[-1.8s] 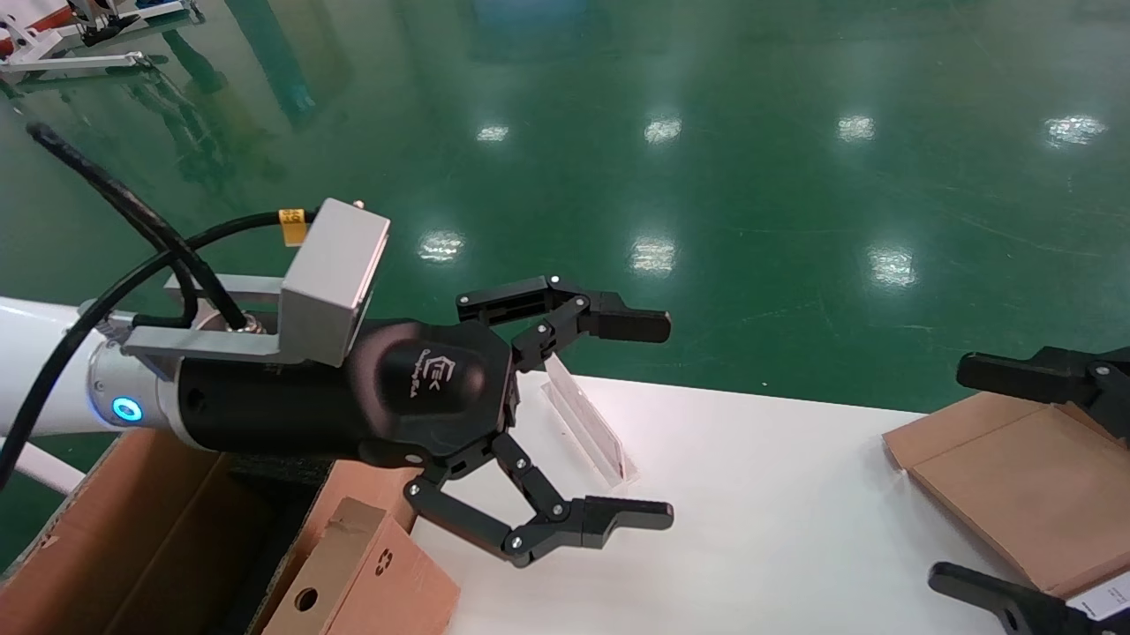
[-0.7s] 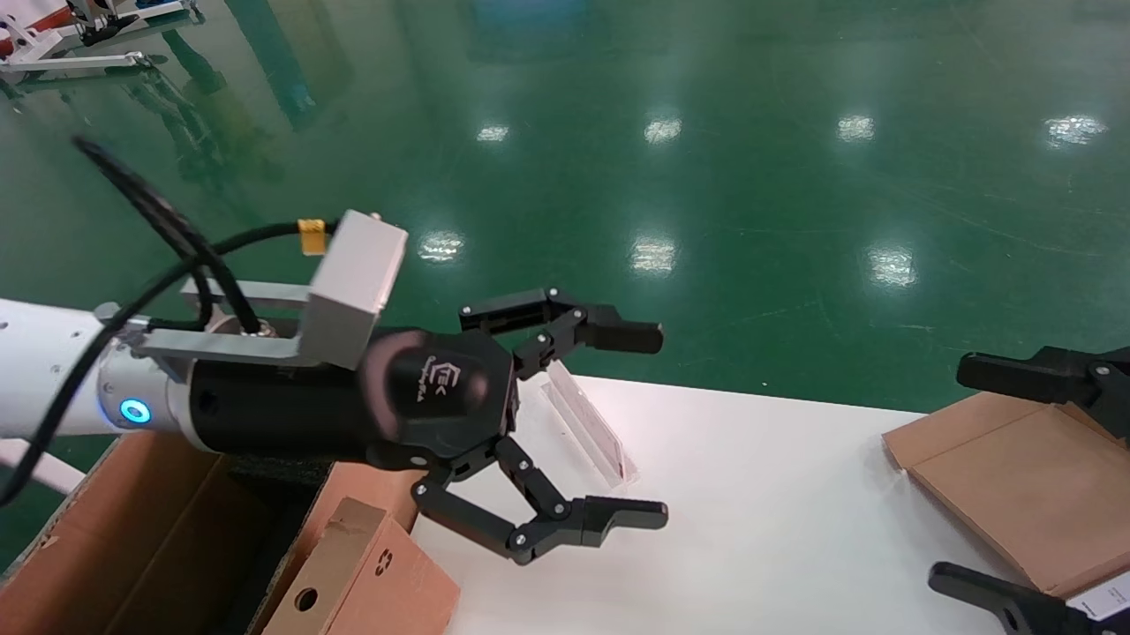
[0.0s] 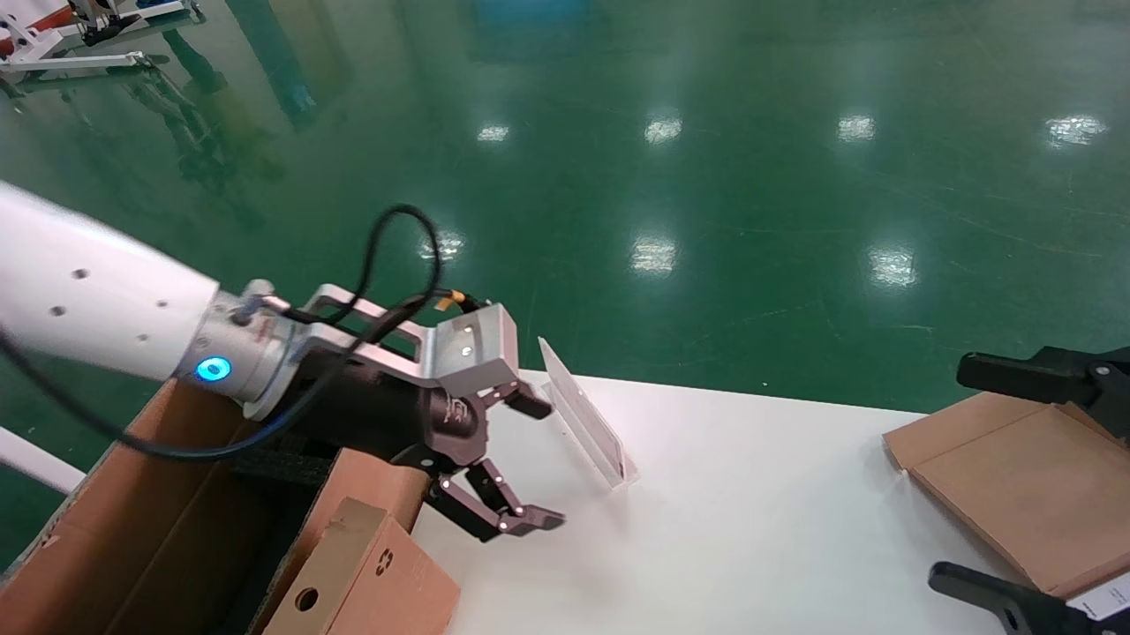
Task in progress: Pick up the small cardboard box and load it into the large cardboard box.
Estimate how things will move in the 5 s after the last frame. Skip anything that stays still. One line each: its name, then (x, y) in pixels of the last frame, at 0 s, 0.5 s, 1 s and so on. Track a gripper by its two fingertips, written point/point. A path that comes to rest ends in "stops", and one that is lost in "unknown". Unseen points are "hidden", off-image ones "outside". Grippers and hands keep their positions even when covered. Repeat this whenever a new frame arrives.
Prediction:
small cardboard box: (351, 609) (351, 609) (351, 609) (351, 609) (351, 609) (351, 609) (351, 609) (351, 609) (351, 607) (358, 586) (388, 481)
robot's left gripper: (564, 536)/(568, 440) (480, 494)/(466, 418) (450, 503)/(418, 435) (400, 549)/(357, 483) (370, 593)/(321, 529) (371, 628)/(321, 564) outside/(325, 573) outside/(326, 575) (369, 632)/(333, 584) (372, 606)/(354, 583) (412, 454)/(401, 443)
robot's right gripper: (1080, 599)/(1095, 405) (1080, 599)/(1095, 405) (1080, 599)/(1095, 405) (1080, 599)/(1095, 405) (1080, 599)/(1095, 405) (1080, 599)/(1095, 405) (1080, 599)/(1095, 405) (1080, 599)/(1095, 405) (1074, 591)/(1090, 408) (1054, 560)/(1068, 422) (1036, 513)/(1044, 451)

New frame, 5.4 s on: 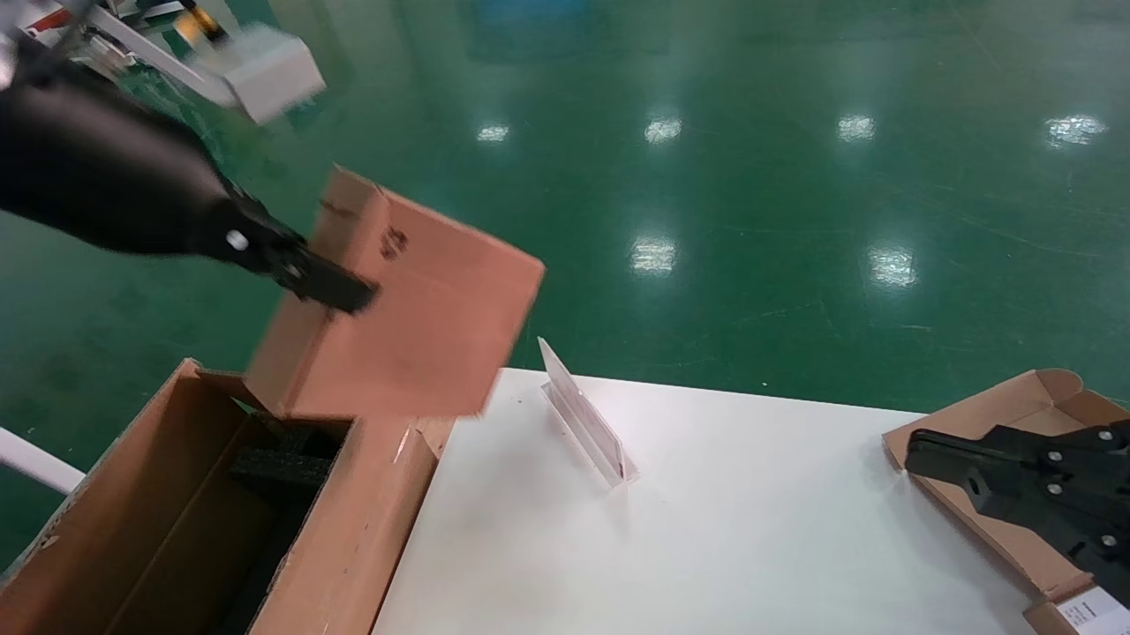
small cardboard box: (394, 302) (287, 299) (180, 296) (143, 374) (105, 452) (86, 503) (92, 513) (99, 524) stops
robot's left gripper: (381, 302)/(371, 292) (289, 239)/(278, 228) (203, 297)/(193, 286) (24, 436)/(12, 424) (35, 510)/(23, 501) (102, 489)/(90, 483) (142, 507)/(131, 502) (131, 514)/(120, 508) (118, 515)/(107, 509) (118, 510)/(107, 505) (120, 505)/(110, 499)
robot's right gripper: (1034, 489)/(1036, 470) (1034, 484)/(1035, 475) (1034, 491)/(1036, 469) (1039, 525)/(1049, 442) (1062, 574)/(1078, 415) (1079, 597)/(1095, 406) stops

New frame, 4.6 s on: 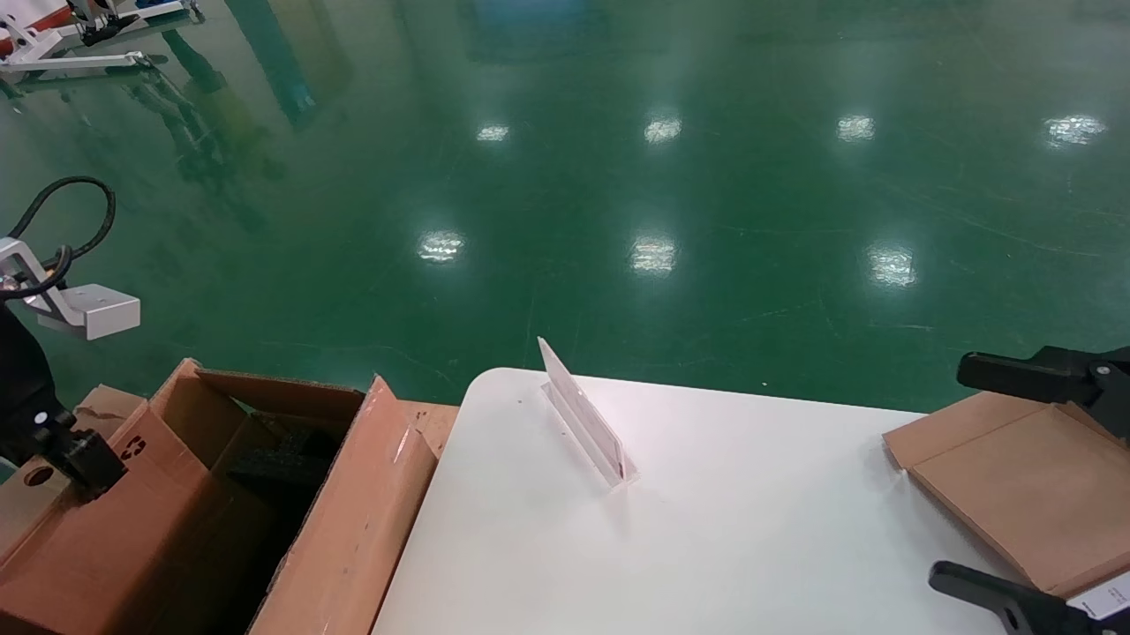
small cardboard box: (97, 526) (102, 520) (109, 515) (104, 524) (104, 531) (101, 547) (101, 559) (101, 568) (176, 571) (237, 573) (237, 573)
robot's left gripper: (118, 509)/(107, 503) (122, 504)/(112, 498) (130, 499)/(119, 493) (126, 505)/(115, 500) (125, 512)/(114, 507) (122, 526)/(112, 521) (122, 540)/(113, 536) (124, 545)/(116, 542) (128, 548)/(112, 541) (144, 541)/(104, 523) (209, 449)/(153, 422)

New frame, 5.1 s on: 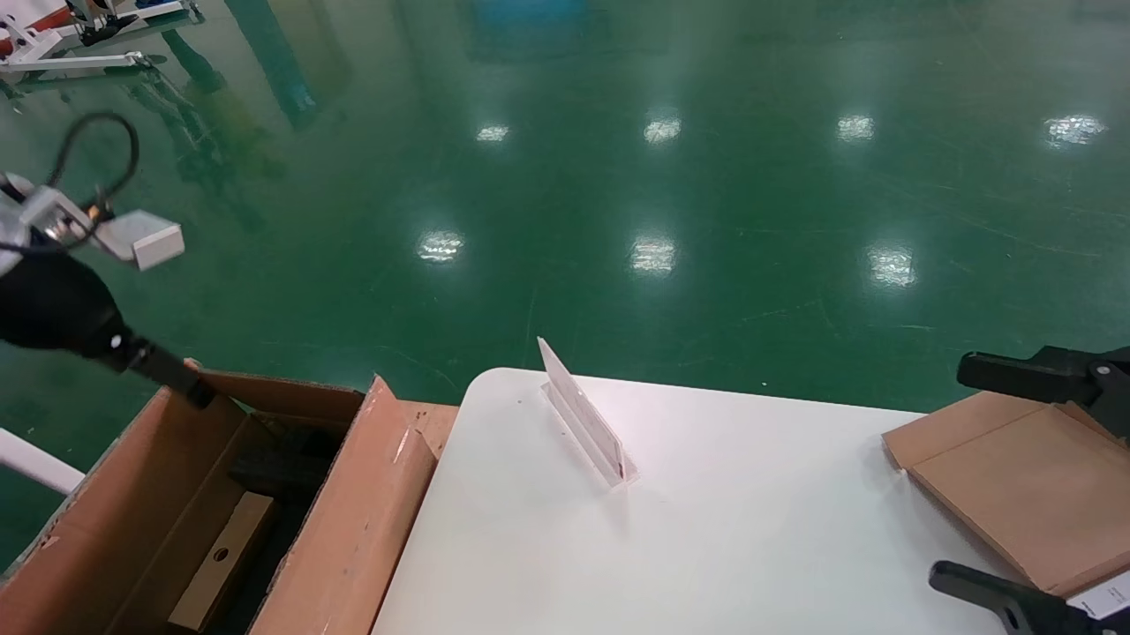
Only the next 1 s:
robot's left gripper: (225, 430)/(170, 402) (268, 386)/(219, 355) (328, 400)/(286, 363)

